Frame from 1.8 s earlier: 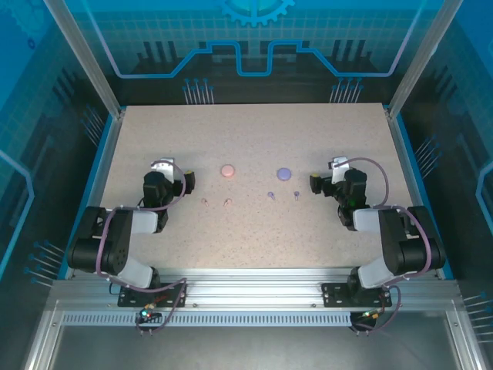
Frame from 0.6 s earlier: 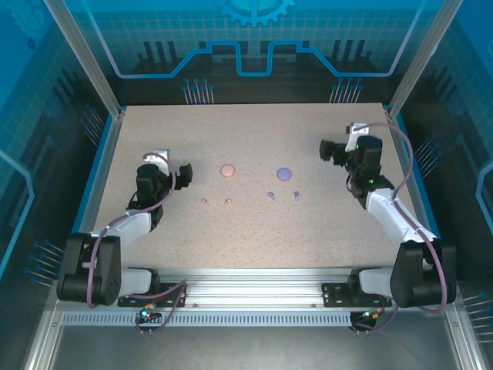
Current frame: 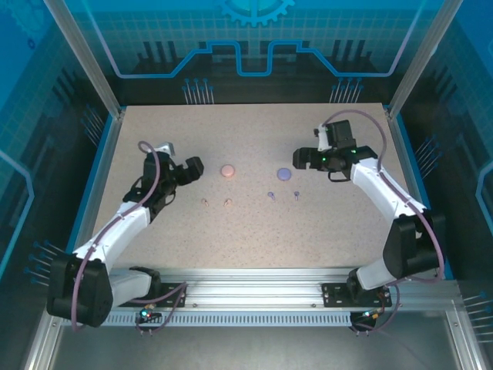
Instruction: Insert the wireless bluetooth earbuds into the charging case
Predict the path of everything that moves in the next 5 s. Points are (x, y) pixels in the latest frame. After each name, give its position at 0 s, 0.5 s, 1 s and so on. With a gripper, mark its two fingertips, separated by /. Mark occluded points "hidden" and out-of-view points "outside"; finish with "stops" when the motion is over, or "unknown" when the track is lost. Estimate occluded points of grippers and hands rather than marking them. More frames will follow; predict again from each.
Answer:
purple charging case: (284, 174) (284, 174) (284, 174) (284, 174) (284, 174) (283, 174) (281, 169) (272, 164) (265, 164) stops
robot's left gripper: (173, 171)/(197, 162) (192, 183)/(214, 170) (203, 179)/(225, 166) (207, 177)/(228, 164) (208, 177)/(229, 164) (208, 177)/(229, 164) (219, 178)/(238, 166) (239, 181)/(257, 175) (243, 178)/(260, 173) (247, 174)/(263, 169) (251, 167)/(263, 164)
robot's right gripper: (298, 160)/(321, 161) (278, 172)/(300, 172) (277, 171)/(297, 172) (276, 175)/(295, 176) (276, 177)/(293, 178) (277, 176)/(289, 176) (274, 170)/(286, 171) (265, 161)/(275, 166) (258, 161)/(267, 169) stops

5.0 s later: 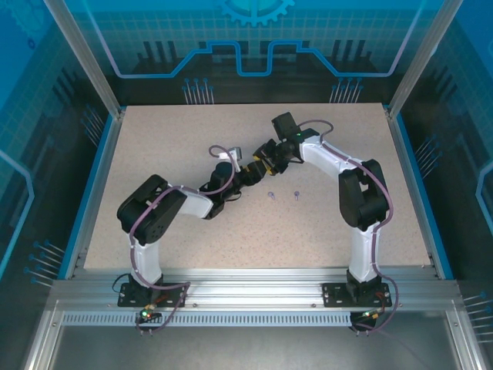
robot's left gripper: (251, 167)/(263, 164) (253, 167)/(262, 164) (257, 164)/(262, 163) (257, 164)/(261, 163) (256, 166)/(259, 165) (252, 169)/(254, 168) (253, 172)/(256, 171) (253, 169)/(255, 168) (253, 167)/(256, 167) (256, 164)/(258, 163) (257, 166)/(259, 165)
robot's right gripper: (256, 160)/(264, 169) (255, 159)/(263, 168) (254, 158)/(261, 167) (251, 153)/(264, 169) (285, 125)/(300, 144) (274, 164)/(289, 170) (259, 165)/(273, 169) (264, 169)/(276, 174) (274, 163)/(280, 166) (263, 163)/(267, 164) (262, 165)/(265, 166)

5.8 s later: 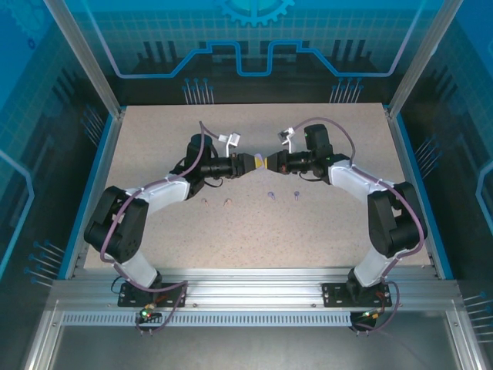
purple charging case: (259, 161) (263, 163) (263, 166) (262, 170) (261, 173) (260, 173) (255, 173) (247, 165) (237, 156) (234, 150) (234, 150)
robot's left gripper: (257, 167)/(261, 164) (241, 162)/(253, 156) (248, 170)/(258, 165) (255, 175)/(261, 172) (258, 177)/(262, 174) (259, 178)/(261, 177) (251, 179)/(254, 179) (246, 171)/(250, 174) (238, 159)/(242, 163) (235, 155)/(240, 159) (235, 155)/(240, 159)
robot's right gripper: (263, 165)/(263, 165) (269, 165)/(269, 165) (271, 169)/(271, 169) (267, 170)/(267, 170) (266, 171)/(266, 171) (265, 171)/(265, 171) (282, 154)/(293, 151) (273, 186)/(286, 183) (270, 196)/(283, 193) (267, 196)/(278, 192) (266, 197)/(275, 194)

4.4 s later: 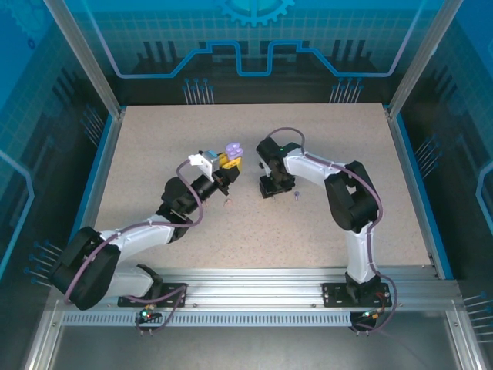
purple charging case: (234, 150) (234, 150) (233, 150) (234, 151) (236, 151) (243, 148) (249, 149) stops
purple earbud: (271, 195) (271, 195) (271, 195) (272, 196) hidden hidden hidden (255, 156) (253, 154) (251, 151) (250, 151)
robot's left gripper: (235, 155)/(240, 159) (235, 155)/(240, 159) (235, 155)/(239, 158) (235, 156)/(239, 159) (237, 155)/(241, 159) (245, 151)/(249, 156) (248, 151)/(252, 157) stops
robot's right gripper: (268, 195)/(278, 192) (266, 197)/(275, 194) (268, 196)/(275, 194) (270, 195)/(273, 194) (272, 189)/(275, 188) (285, 165)/(287, 165) (292, 147)/(294, 146) (260, 154)/(262, 153) (250, 151)/(252, 150) (255, 147)/(256, 146) (253, 148)/(255, 147)

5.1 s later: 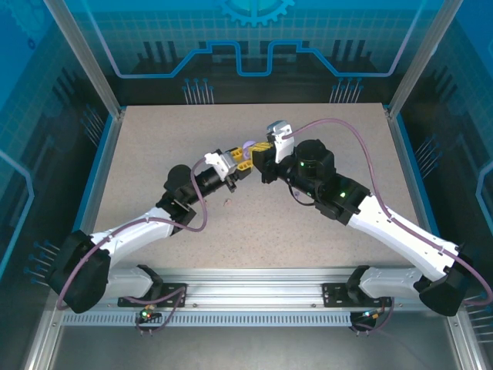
robot's right gripper: (253, 148)/(255, 147) (252, 149)/(253, 148) (249, 153)/(252, 151) (244, 157)/(262, 146) (259, 140)/(280, 130) (296, 157)/(314, 162) (294, 183)/(303, 184) (294, 191)/(302, 191) stops

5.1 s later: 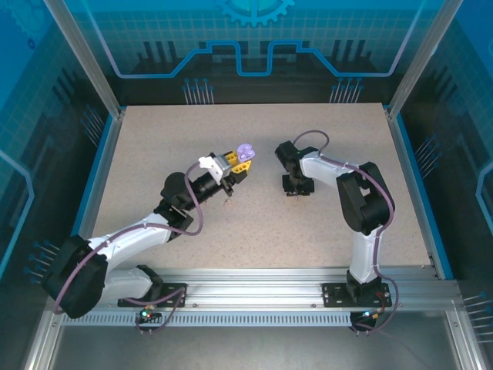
purple charging case: (245, 153) (245, 153) (245, 153) (247, 153) (259, 152) (267, 152) stops
purple earbud: (243, 156) (243, 156) (243, 156) (245, 156) (256, 156) (263, 155) stops
purple earbud: (297, 195) hidden hidden hidden hidden hidden (274, 146) (271, 150) stops
robot's left gripper: (246, 155)/(250, 161) (246, 155)/(250, 161) (246, 156)/(250, 161) (247, 157)/(251, 163) (260, 155)/(263, 161) (267, 155)/(271, 161) stops
robot's right gripper: (294, 194)/(301, 193) (295, 193)/(297, 193) (292, 179)/(294, 179) (294, 150)/(296, 150) (293, 135)/(295, 135) (284, 140)/(286, 139) (275, 144)/(277, 143) (274, 146)/(276, 145) (276, 150)/(278, 150) (273, 151)/(274, 150) (270, 152)/(280, 147)

